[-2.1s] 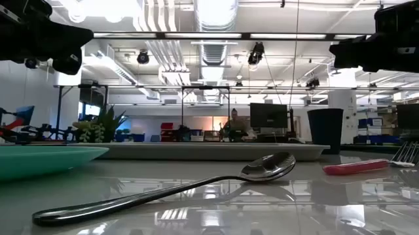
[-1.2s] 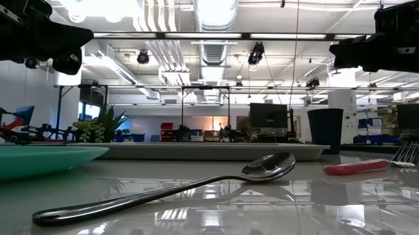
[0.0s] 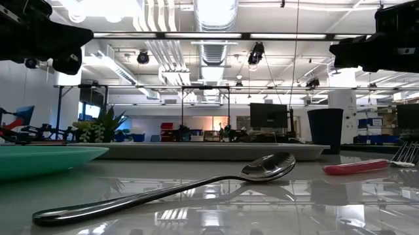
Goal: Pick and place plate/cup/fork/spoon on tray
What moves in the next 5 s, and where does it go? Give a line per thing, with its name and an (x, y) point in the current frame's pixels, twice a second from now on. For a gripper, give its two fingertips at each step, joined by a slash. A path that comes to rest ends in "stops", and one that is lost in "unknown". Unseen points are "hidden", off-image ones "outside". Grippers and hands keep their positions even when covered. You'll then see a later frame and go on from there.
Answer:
teal plate: (20, 161) (20, 161) (20, 161) (20, 161) (20, 161) (20, 161) (20, 161) (20, 161) (20, 161) (20, 138) (29, 156)
robot's left gripper: (91, 41)/(91, 41) outside outside outside outside (80, 61)/(80, 61) (19, 110)/(19, 110) (19, 129)/(18, 124) (20, 146)/(17, 143) (26, 153)/(20, 152) (25, 149)/(24, 148)
robot's right gripper: (325, 60)/(325, 60) (323, 56)/(323, 56) (319, 56)/(319, 56) (312, 48)/(312, 48) (309, 21)/(309, 21) (307, 23)/(307, 23) (307, 23)/(307, 23) (307, 24)/(307, 24) stops

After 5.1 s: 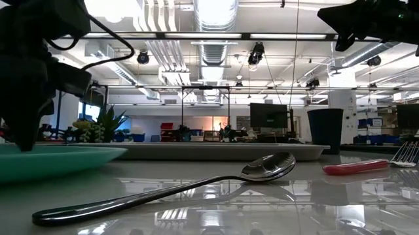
teal plate: (31, 161) (57, 146) (102, 125) (126, 122) (149, 119) (158, 126) (164, 131) (166, 134) (168, 139) (172, 146) (172, 146)
robot's left gripper: (25, 145)/(25, 145) (48, 110)/(48, 110) (103, 81)/(104, 81) (118, 79)/(118, 78) (124, 93)/(124, 93) (128, 100)/(128, 100) (131, 113)/(131, 113) (130, 118)/(130, 118) (128, 119)/(132, 118) (142, 105)/(149, 106) (168, 30)/(168, 27)

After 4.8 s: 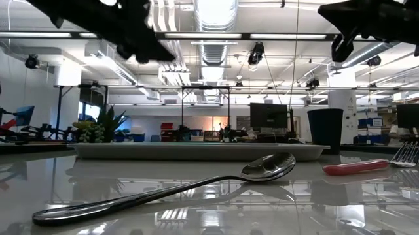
fork with pink handle: (375, 164) (375, 164) (375, 164) (375, 164) (375, 164) (375, 164) (375, 164) (381, 164) (396, 163) (392, 121) (289, 95)
robot's left gripper: (171, 58)/(173, 56) (158, 25)/(158, 23) (152, 32)/(153, 31) (146, 27)/(147, 27) (139, 18)/(140, 18) (134, 27)/(137, 28) (133, 26)/(135, 28) stops
robot's right gripper: (306, 24)/(306, 24) (298, 2)/(298, 2) outside (279, 27)/(279, 27) (406, 105)/(406, 105) (377, 138)/(379, 139) (362, 141)/(405, 146) (363, 158)/(406, 164) (409, 166)/(413, 166) (399, 105)/(403, 106) (265, 84)/(267, 85)

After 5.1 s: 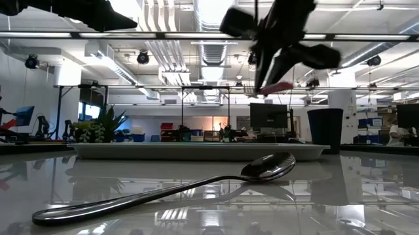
fork with pink handle: (268, 90) (261, 104) (263, 125) (272, 140) (275, 143) (275, 143) (274, 145) stops
robot's right gripper: (256, 90)/(258, 91) (248, 105)/(250, 106) (255, 126)/(256, 127) (265, 137)/(267, 137) (270, 143)/(272, 143) (268, 143)/(271, 143) (264, 143)/(273, 143) (250, 131)/(253, 131) (268, 147)/(268, 147) (269, 148)/(269, 148) (268, 142)/(268, 142)

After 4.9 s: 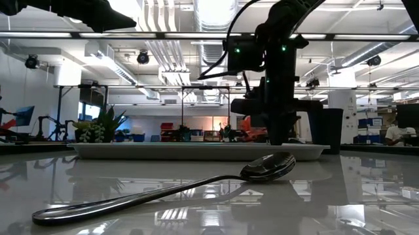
robot's left gripper: (132, 22)/(134, 24) (132, 22)/(134, 24) (132, 22)/(134, 24) (132, 22)/(134, 24) (132, 22)/(134, 24) (132, 25)/(135, 26) (141, 26)/(136, 21) (160, 31)/(156, 24) (176, 15)/(171, 4) (212, 30)/(209, 18) (242, 66)/(241, 56)
robot's right gripper: (271, 147)/(271, 147) (262, 140)/(262, 140) (272, 154)/(272, 154) (270, 149)/(270, 149) (231, 104)/(231, 104) (256, 100)/(256, 100) (271, 88)/(271, 88) (257, 33)/(257, 33) (282, 16)/(282, 16) (274, 11)/(274, 11) (277, 0)/(277, 0)

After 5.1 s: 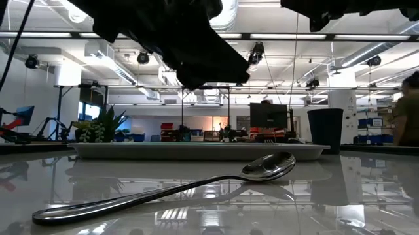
metal spoon: (170, 189) (170, 189) (170, 189) (170, 189) (170, 189) (173, 187) (184, 170) (209, 123) (244, 84) (250, 119) (248, 130)
robot's left gripper: (243, 73)/(242, 64) (264, 119)/(263, 113) (263, 126)/(262, 120) (268, 123)/(266, 109) (278, 144)/(277, 134) (279, 160)/(278, 152) (278, 154)/(278, 153) (268, 64)/(268, 64) (242, 40)/(242, 40) (246, 97)/(246, 97) (242, 105)/(242, 105)
robot's right gripper: (278, 0)/(278, 0) (280, 2)/(280, 2) (280, 3)/(280, 3) (280, 3)/(280, 3) (280, 6)/(280, 6) (280, 6)/(280, 6) (280, 6)/(280, 6) (283, 7)/(283, 7) outside stops

